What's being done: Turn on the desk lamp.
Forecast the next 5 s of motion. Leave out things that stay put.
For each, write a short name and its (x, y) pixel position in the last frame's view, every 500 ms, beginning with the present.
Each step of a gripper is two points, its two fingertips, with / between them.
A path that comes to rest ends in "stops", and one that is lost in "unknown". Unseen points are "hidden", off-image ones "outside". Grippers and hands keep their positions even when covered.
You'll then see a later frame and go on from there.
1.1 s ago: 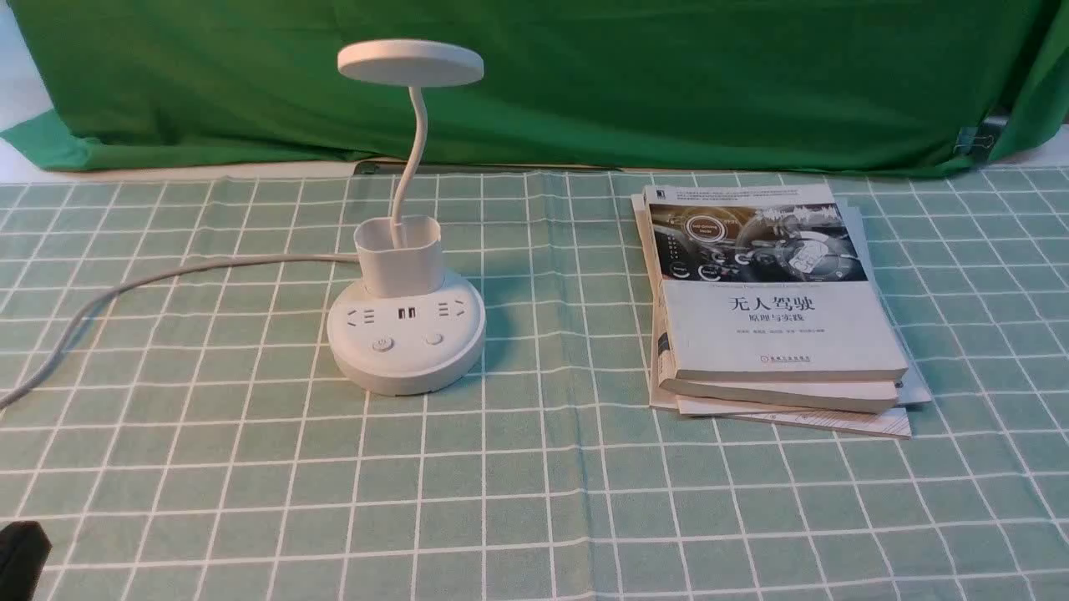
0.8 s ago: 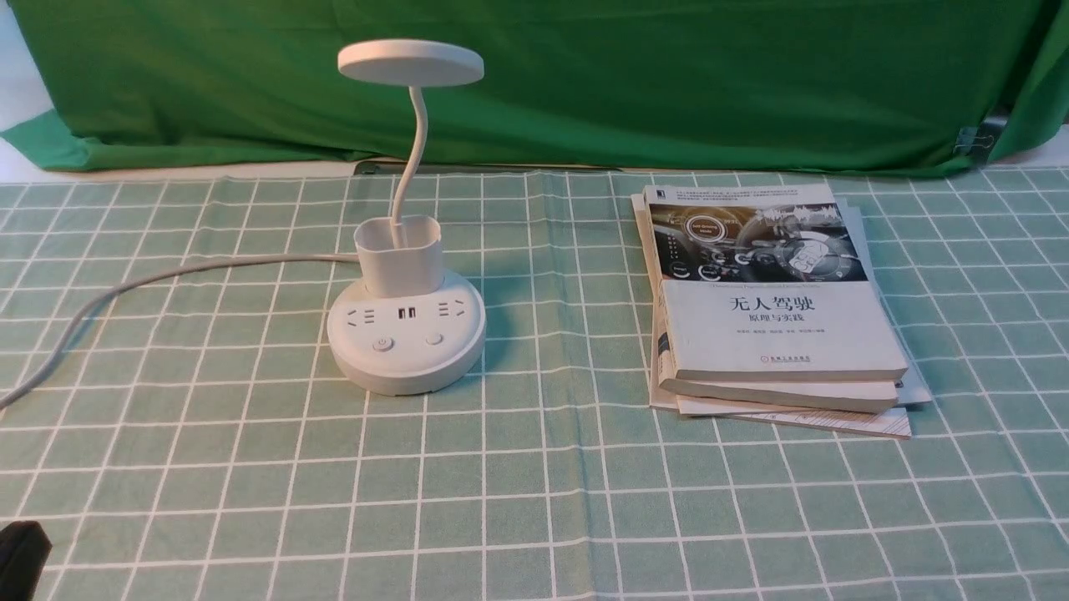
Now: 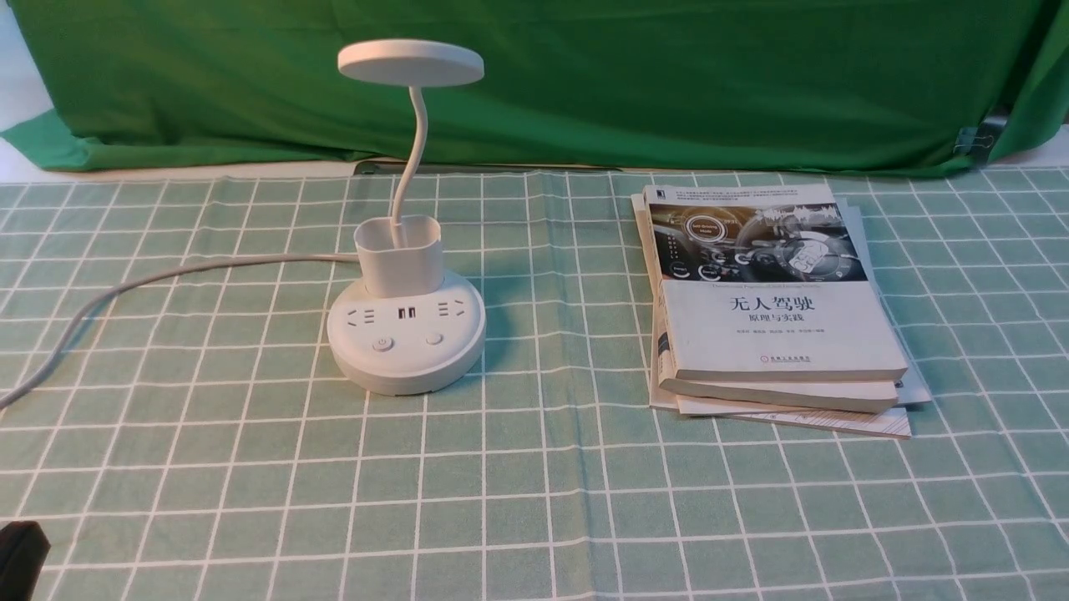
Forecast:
robot's left gripper: (44, 527)/(45, 527) outside outside (119, 338)/(120, 338) (421, 387)/(421, 388) (455, 338)/(455, 338) (464, 343)/(464, 343) (474, 341)/(474, 341) (477, 284)/(477, 284) (493, 303)/(493, 303) (269, 352)/(269, 352)

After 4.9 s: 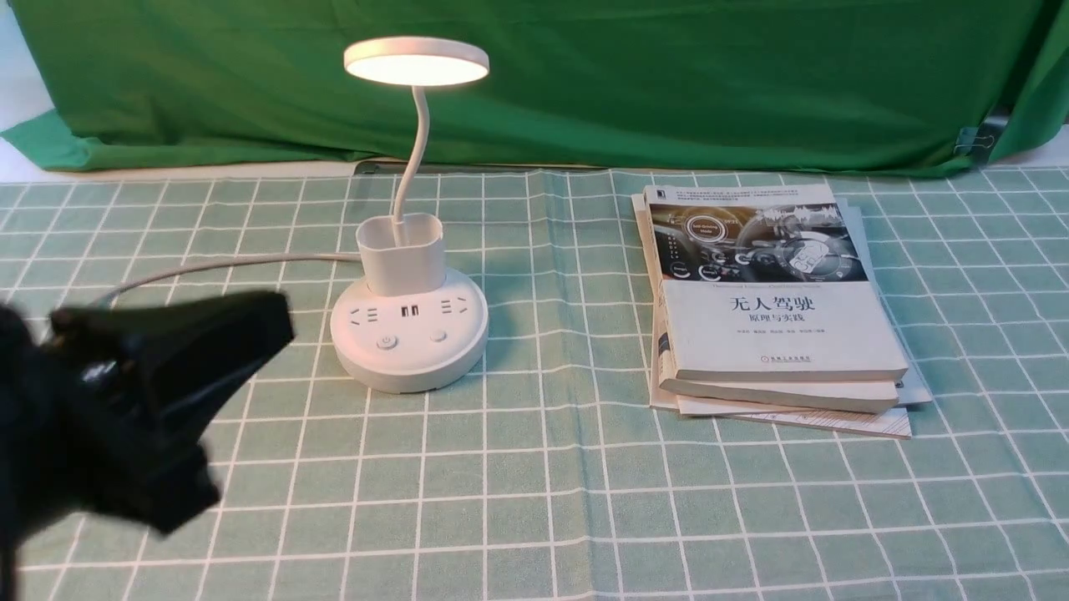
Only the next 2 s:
robot's left gripper: (293, 328)/(293, 328) (241, 412)/(241, 412) outside (61, 537)/(61, 537) (57, 529)/(58, 529)

